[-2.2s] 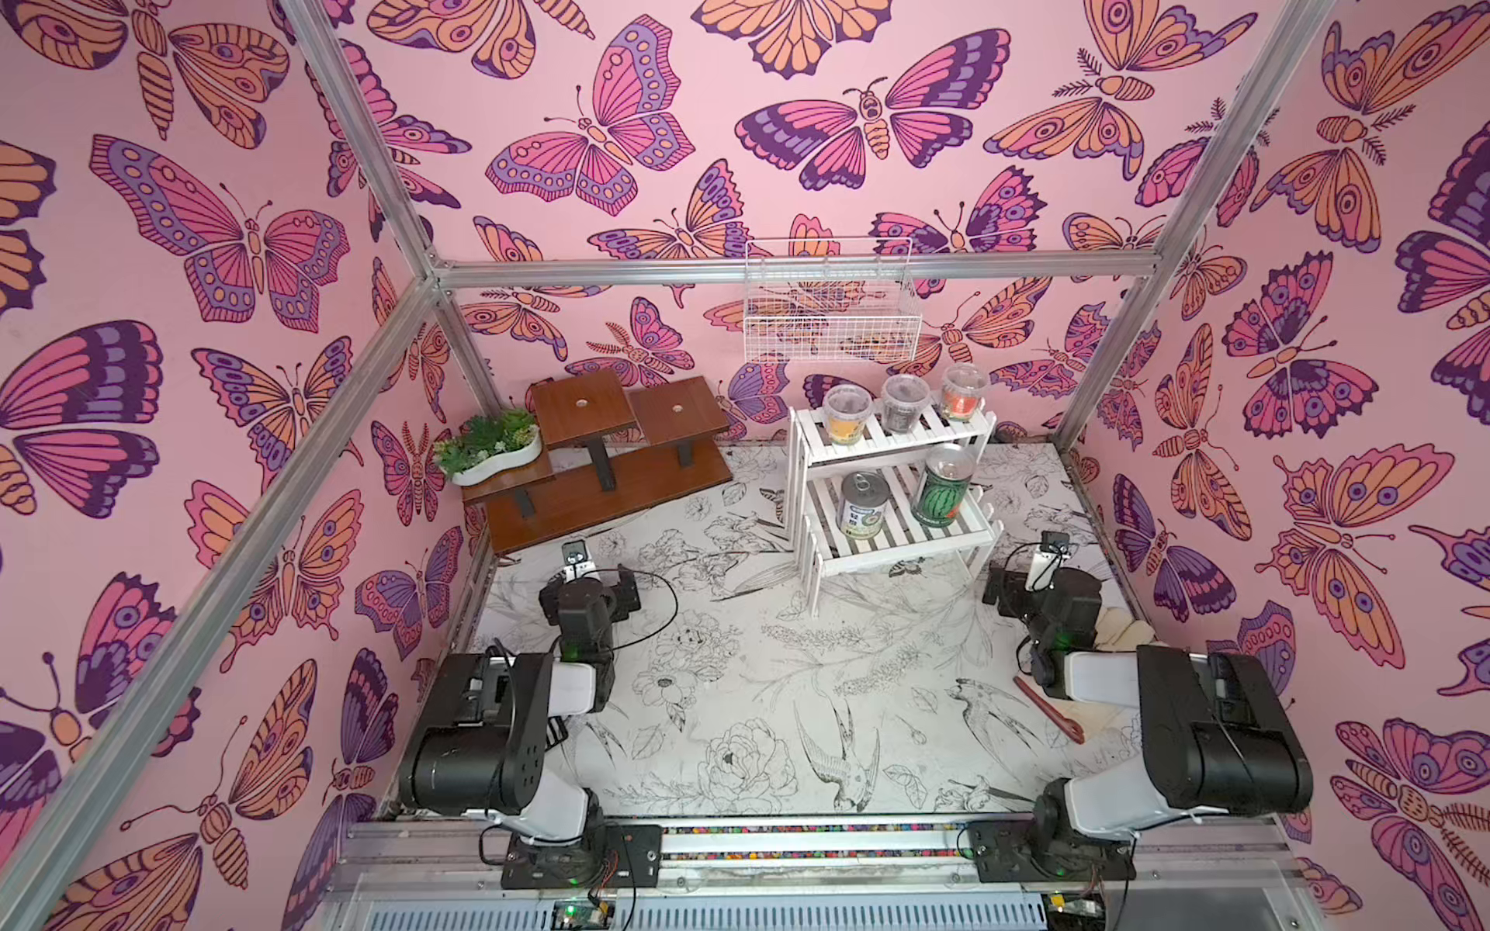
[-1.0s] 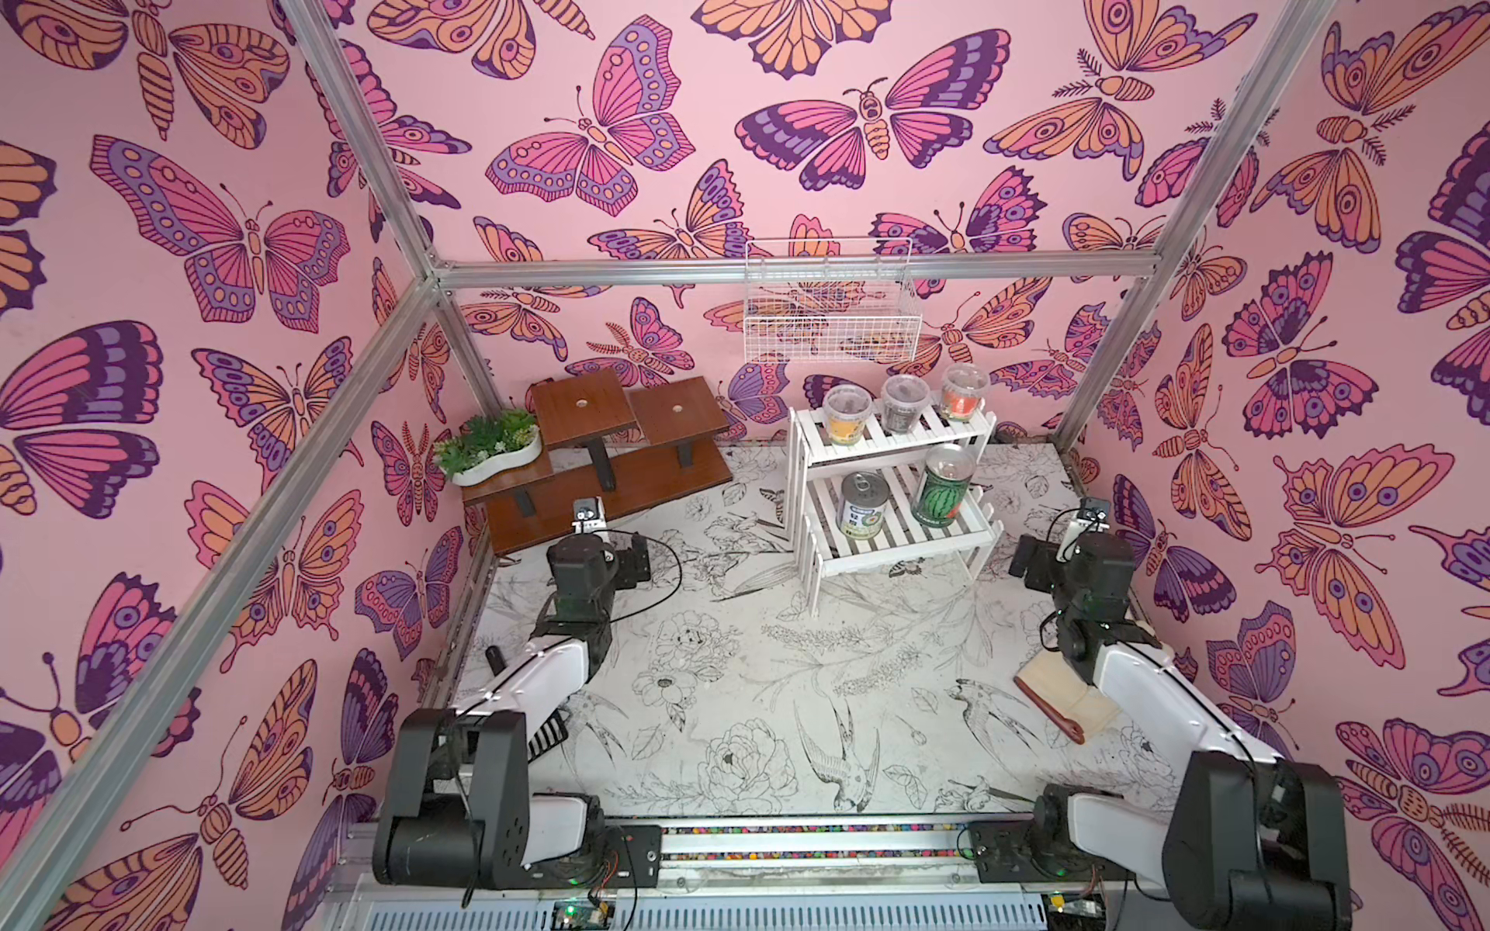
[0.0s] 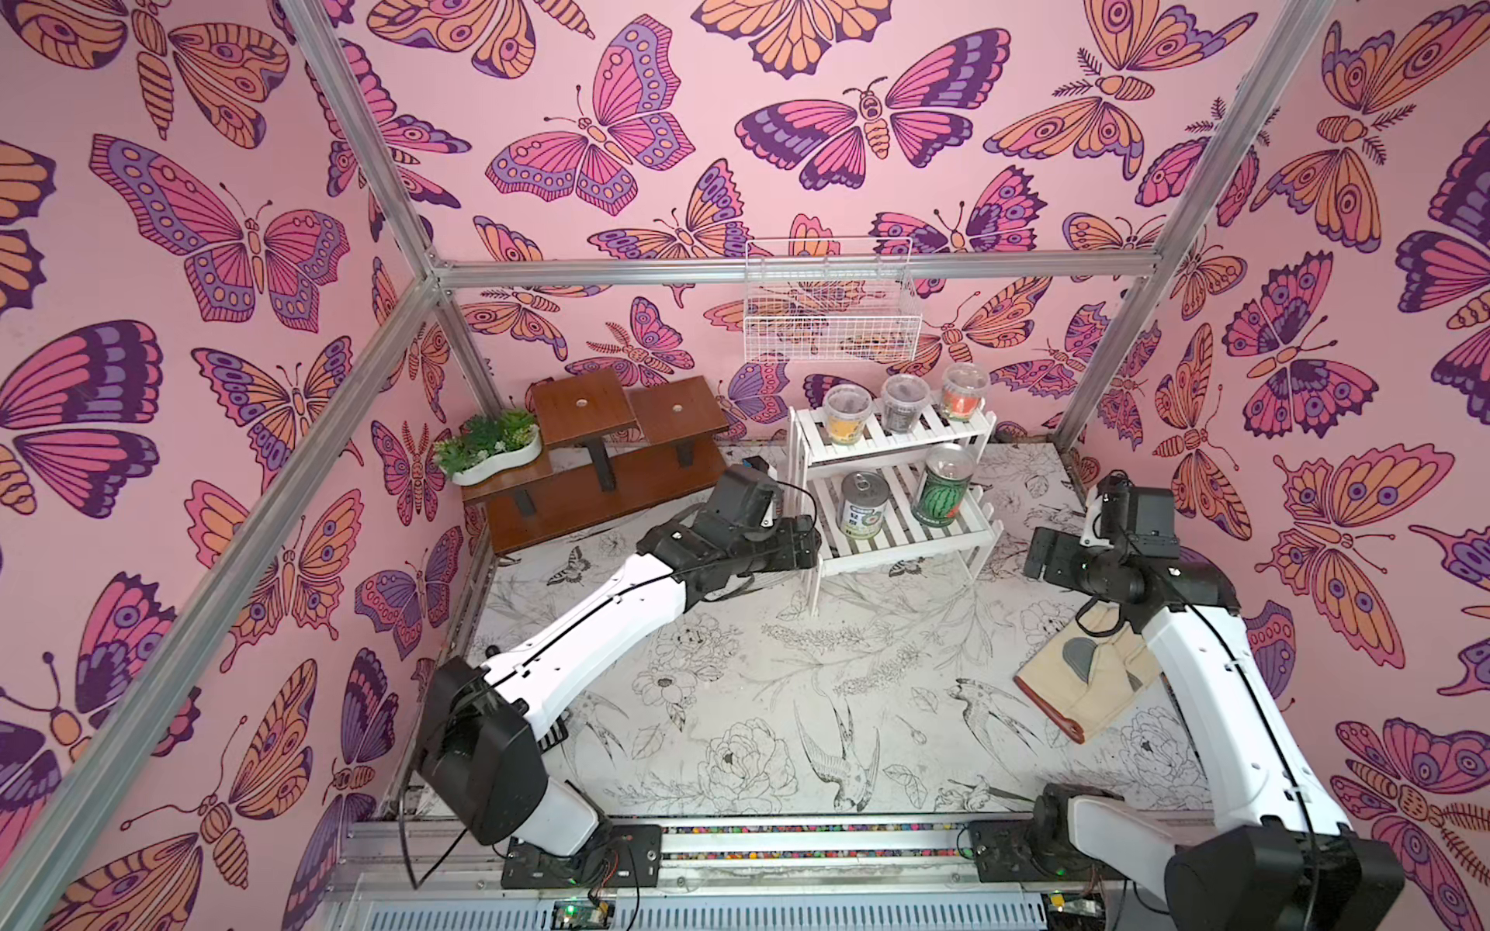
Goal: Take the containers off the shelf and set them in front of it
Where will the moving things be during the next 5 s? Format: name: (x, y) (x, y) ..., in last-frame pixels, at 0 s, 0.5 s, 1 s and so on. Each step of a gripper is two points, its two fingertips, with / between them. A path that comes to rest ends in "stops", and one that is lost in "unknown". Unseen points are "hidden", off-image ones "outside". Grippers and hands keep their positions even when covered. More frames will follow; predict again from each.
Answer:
white slatted shelf: (892, 496) (892, 496) (889, 494) (884, 494) (880, 496) (876, 498) (860, 499) (833, 497) (806, 496) (796, 499) (792, 502)
clear cup with red contents: (961, 393) (961, 393) (961, 395) (961, 402) (961, 410) (958, 414) (942, 415) (912, 412) (880, 407) (868, 409) (866, 412)
clear cup with dark contents: (903, 403) (903, 403) (900, 404) (897, 408) (894, 413) (890, 417) (873, 418) (843, 415) (812, 413) (801, 416) (798, 418)
clear cup with yellow contents: (845, 414) (845, 414) (842, 414) (836, 414) (831, 415) (827, 418) (812, 419) (783, 418) (752, 417) (740, 421) (737, 421)
jar with green watermelon label: (943, 484) (943, 484) (940, 487) (934, 494) (929, 501) (924, 505) (907, 506) (881, 502) (854, 499) (843, 502) (839, 504)
jar with silver lid and pale label: (864, 503) (864, 503) (861, 503) (853, 505) (845, 507) (840, 510) (823, 512) (797, 511) (771, 510) (759, 511) (755, 513)
robot's left gripper: (772, 546)/(822, 541) (797, 551)/(838, 550) (798, 557)/(824, 557) (783, 555)/(805, 556) (774, 551)/(795, 552) (773, 553)/(788, 553) (764, 559)/(774, 559) (734, 553)/(742, 552) (712, 558)/(720, 557) (697, 563)/(710, 562) (671, 566)/(706, 563)
robot's right gripper: (1030, 551)/(1098, 571) (1027, 558)/(1094, 580) (1009, 553)/(1068, 576) (980, 535)/(1030, 557) (967, 538)/(999, 547) (962, 547)/(976, 550) (952, 546)/(958, 547) (919, 536)/(924, 537) (896, 533)/(902, 533) (887, 535)/(892, 536) (876, 538)/(901, 541)

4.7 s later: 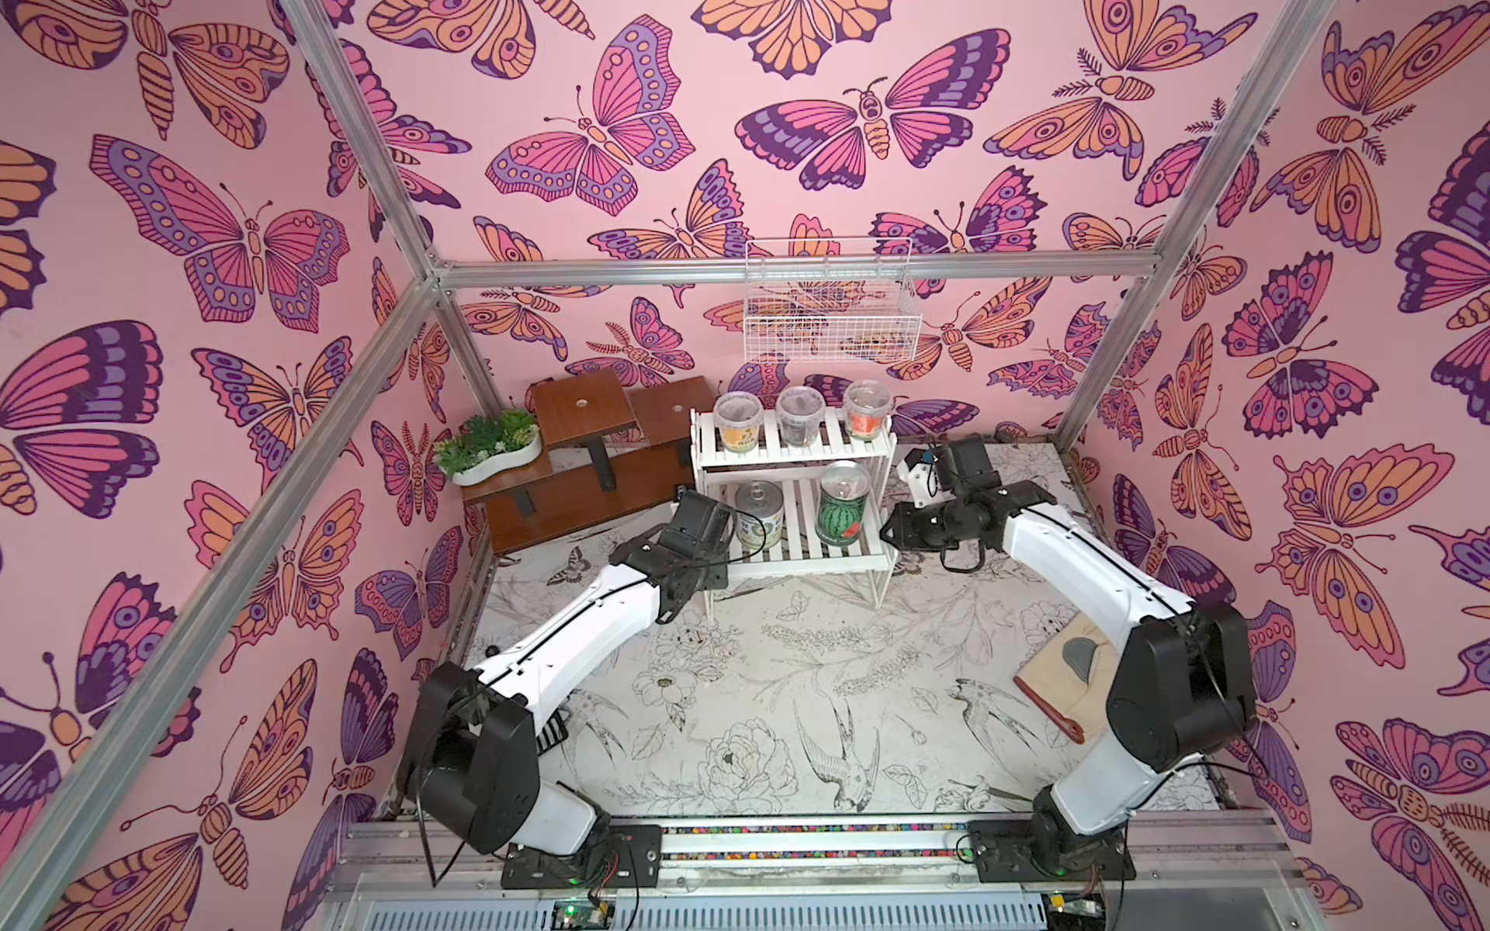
clear cup with red contents: (866, 410) (866, 414) (866, 414) (866, 414) (866, 414) (866, 414) (866, 414) (867, 412) (882, 417) (890, 464) (886, 568)
robot's left gripper: (685, 563)/(708, 561) (651, 571)/(707, 567) (633, 556)/(699, 551) (632, 559)/(694, 554) (636, 563)/(698, 558) stops
robot's right gripper: (882, 536)/(893, 537) (875, 540)/(912, 544) (898, 501)/(954, 499) (881, 425)/(934, 413) (868, 422)/(918, 410) (847, 419)/(897, 405) (841, 412)/(891, 398) (847, 411)/(879, 402) (851, 405)/(885, 396) (867, 459)/(903, 444) (859, 588)/(893, 568)

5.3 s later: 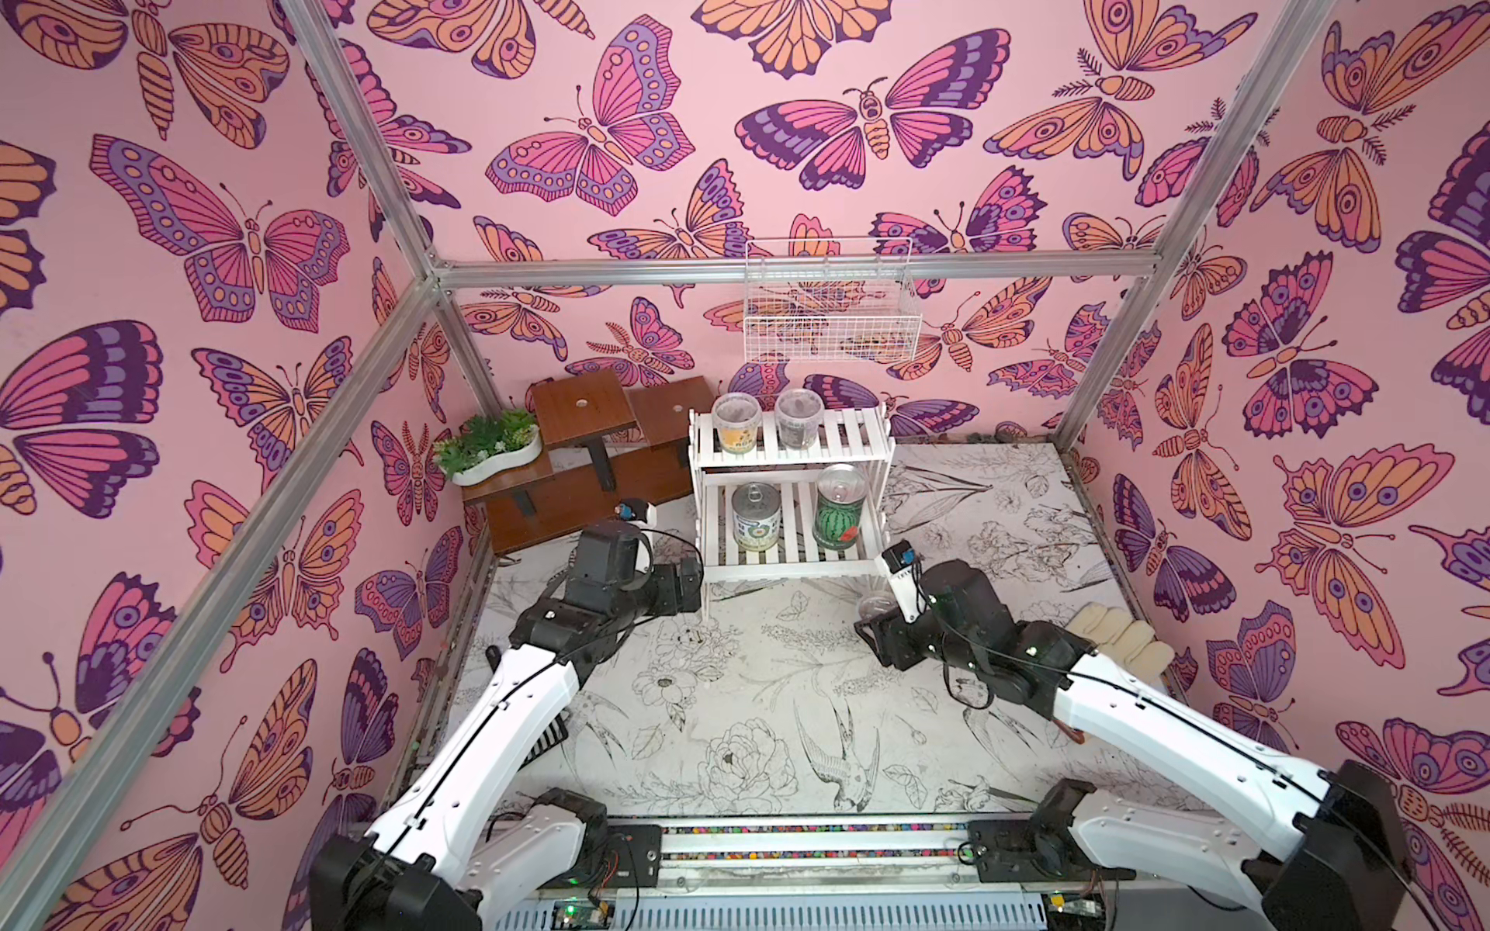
robot's right gripper: (858, 626)/(892, 609) (862, 642)/(895, 630) (855, 643)/(889, 633) (851, 642)/(893, 630) (852, 626)/(906, 611) (861, 591)/(917, 570) (851, 489)/(902, 463) (814, 463)/(856, 438) (794, 439)/(835, 415) (781, 422)/(822, 399) (778, 420)/(811, 400)

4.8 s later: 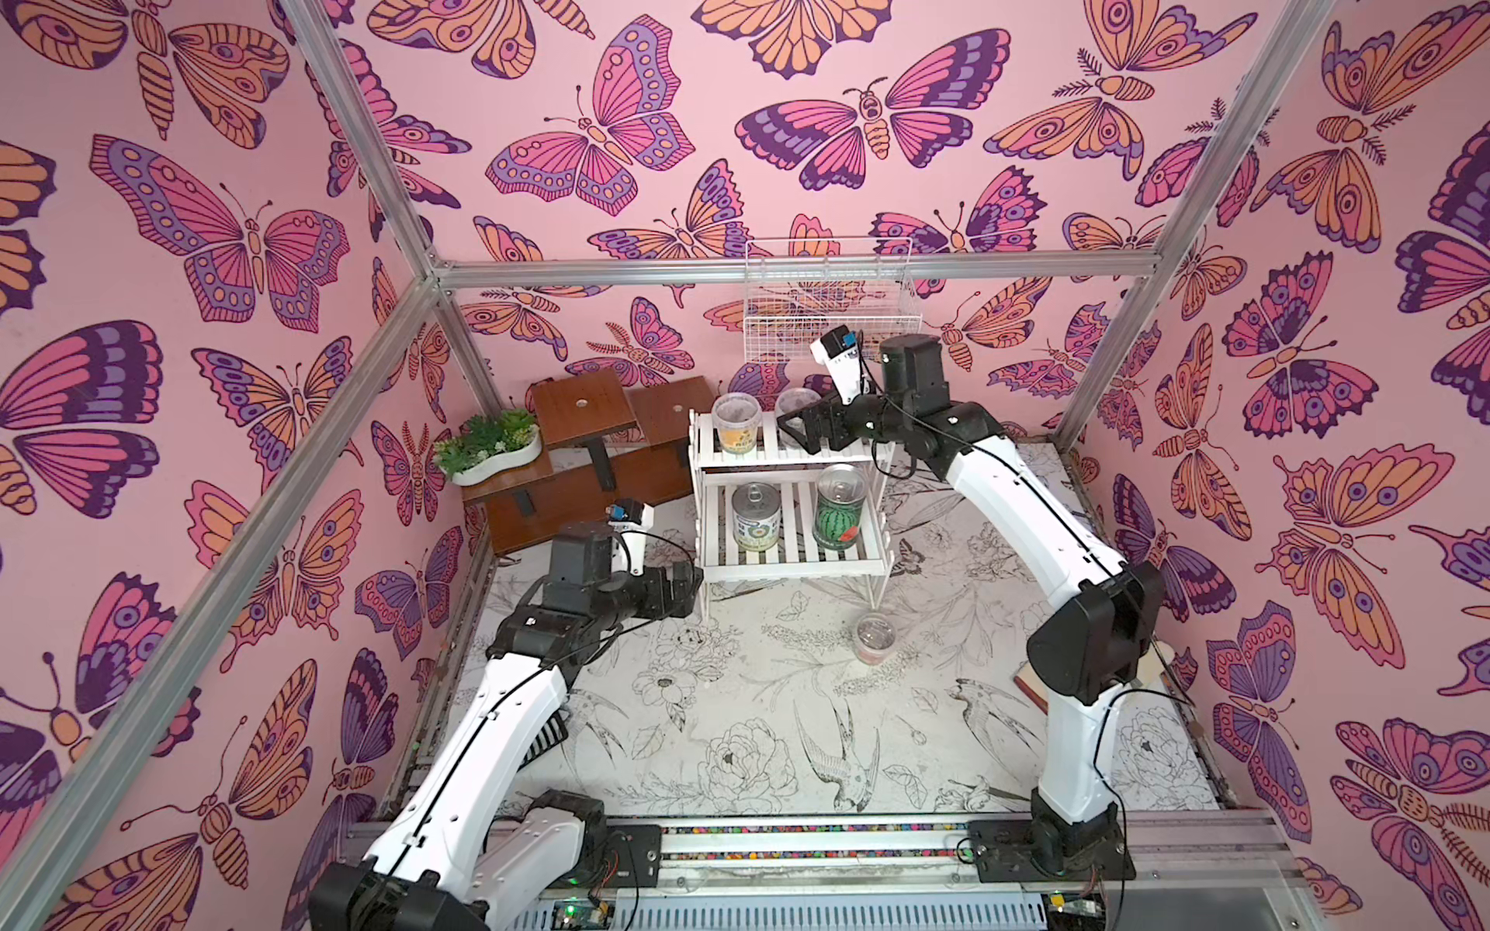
clear cup with dark contents: (798, 419) (798, 417) (815, 414) (829, 486) (808, 598) (796, 628) stops
robot's left gripper: (645, 571)/(701, 574) (645, 570)/(701, 574) (644, 569)/(700, 572) (643, 569)/(699, 573) (642, 575)/(699, 579) (642, 575)/(698, 579) (640, 575)/(697, 579) (640, 576)/(697, 579) (639, 575)/(696, 579) (637, 575)/(695, 579) (638, 541)/(697, 549)
robot's right gripper: (777, 421)/(816, 399) (780, 418)/(806, 402) (795, 418)/(823, 402) (808, 493)/(834, 470) (788, 608)/(812, 583) (777, 638)/(803, 618) (776, 639)/(804, 620) (774, 639)/(803, 621) (772, 637)/(802, 619) (771, 639)/(812, 615) (772, 620)/(818, 592)

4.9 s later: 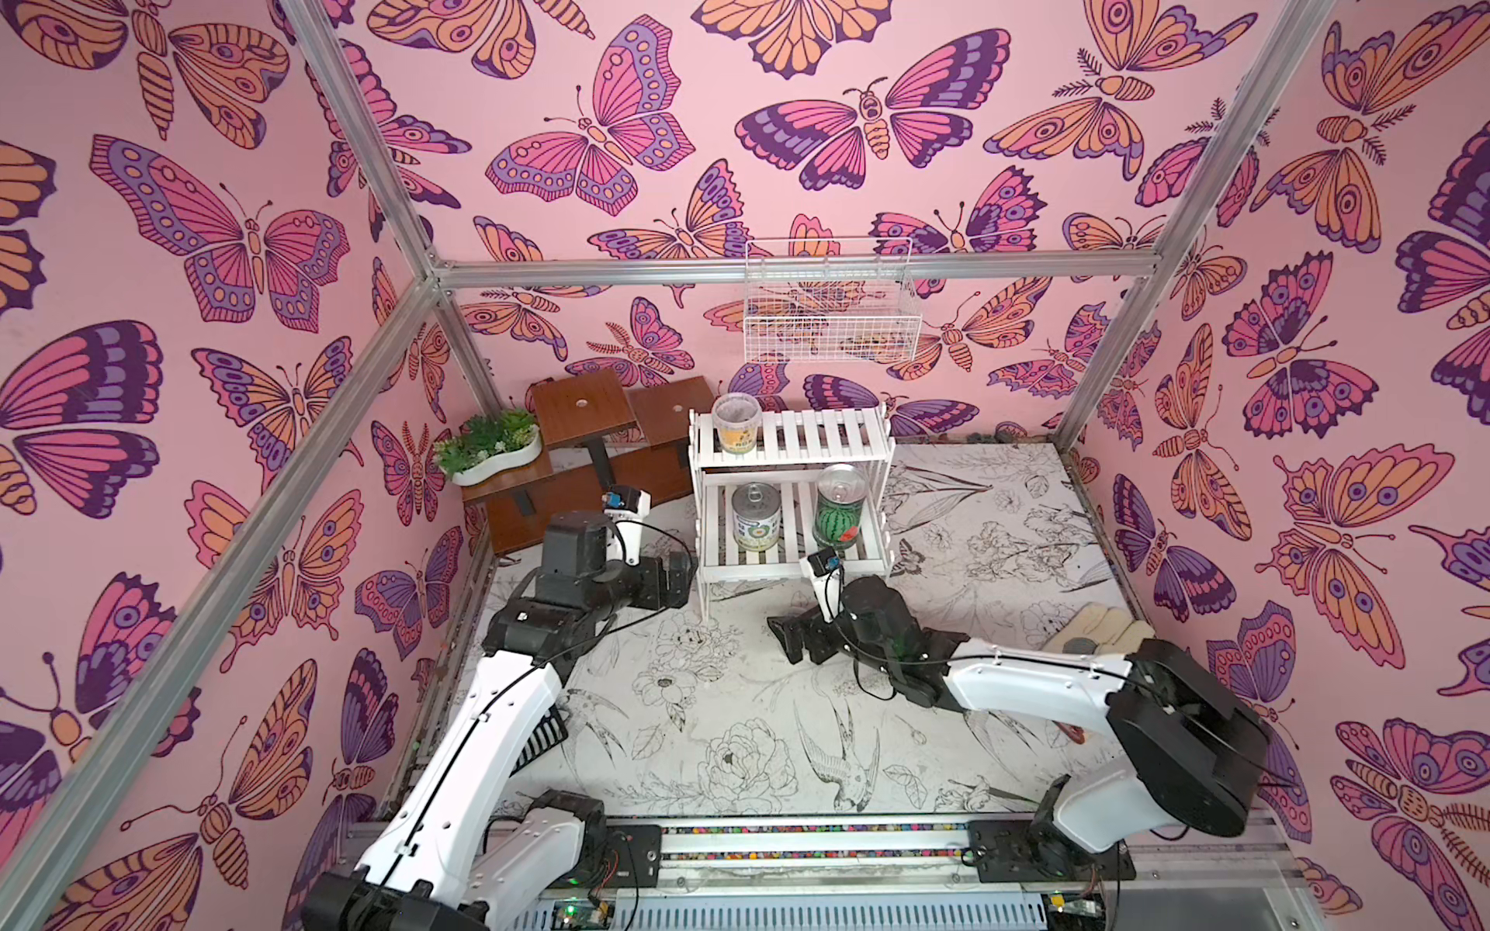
clear cup with yellow contents: (736, 421) (736, 421) (736, 421) (736, 421) (736, 421) (737, 421) (729, 431) (738, 540) (733, 578) (727, 617) (724, 639)
robot's left gripper: (638, 555)/(696, 562) (657, 480)/(714, 495) (683, 442)/(735, 460) (701, 417)/(750, 437) (720, 411)/(765, 431) (730, 409)/(764, 425) (723, 420)/(759, 438) (729, 529)/(766, 552) (721, 598)/(759, 619) (705, 613)/(744, 629) (701, 624)/(740, 636)
robot's right gripper: (769, 622)/(815, 596) (794, 618)/(841, 586) (841, 600)/(889, 573) (853, 596)/(901, 572) (858, 590)/(906, 568) (859, 588)/(908, 567) (876, 570)/(923, 555) stops

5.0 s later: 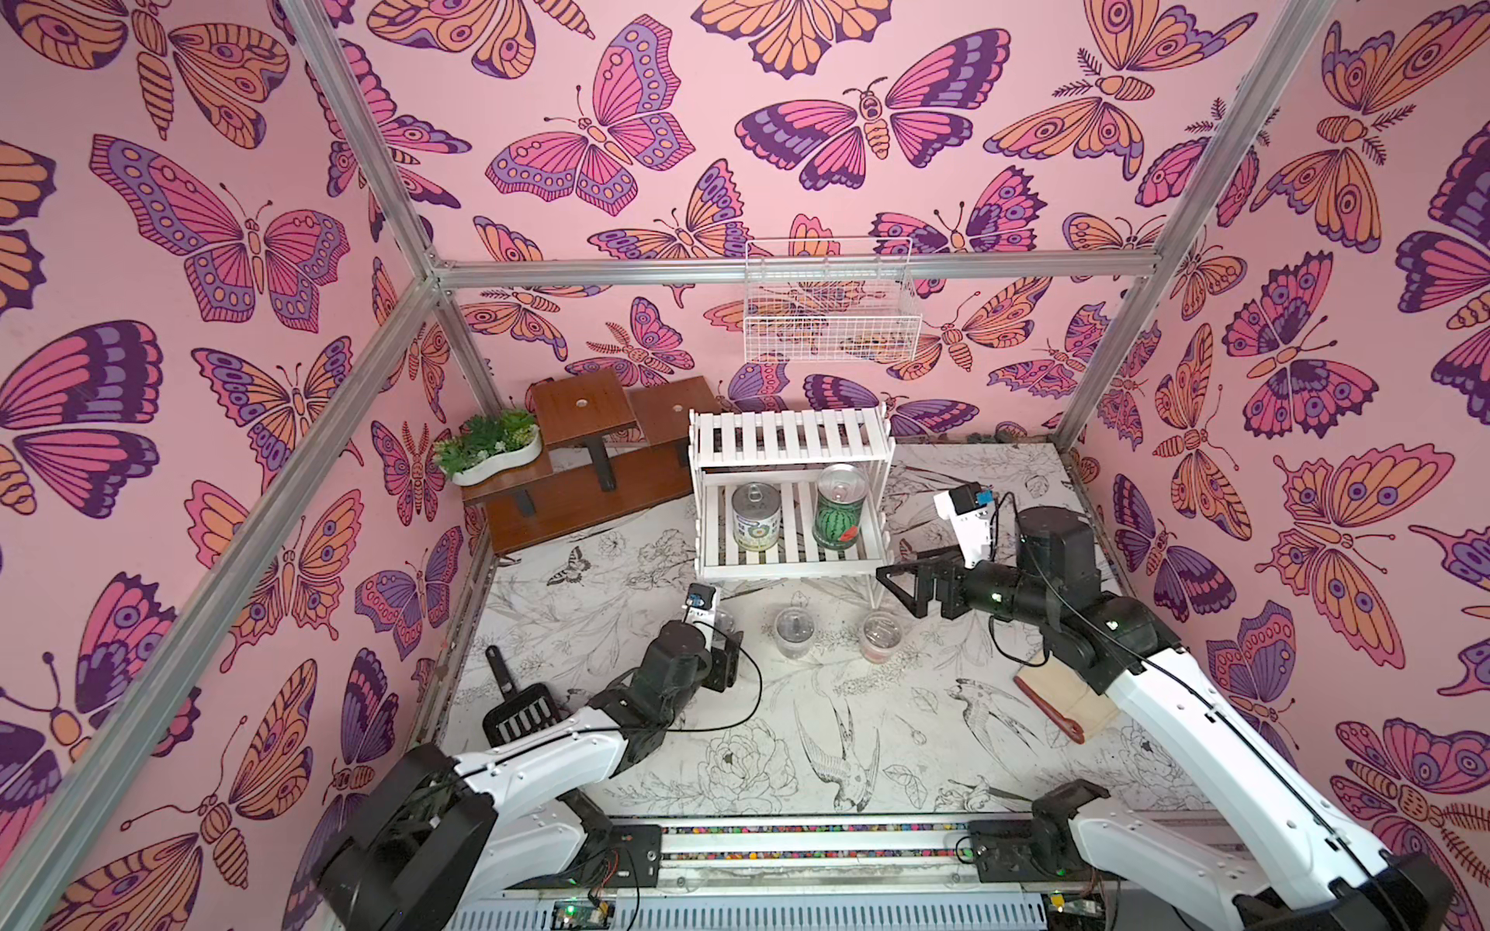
jar with green watermelon label: (838, 505) (838, 505) (838, 505) (838, 505) (838, 505) (838, 505) (836, 505) (834, 505) (834, 505) (825, 516) (842, 543)
robot's left gripper: (701, 622)/(740, 634) (701, 618)/(739, 627) (704, 619)/(743, 627) (698, 617)/(748, 625) (683, 605)/(738, 613) (669, 587)/(727, 595) (661, 586)/(717, 592) stops
robot's right gripper: (878, 573)/(918, 558) (881, 572)/(921, 558) (879, 574)/(919, 561) (875, 573)/(916, 561) (866, 546)/(909, 533) (838, 534)/(886, 512) (818, 518)/(868, 497) (809, 510)/(862, 490) (814, 500)/(854, 485) (806, 510)/(846, 492) (821, 537)/(862, 514)

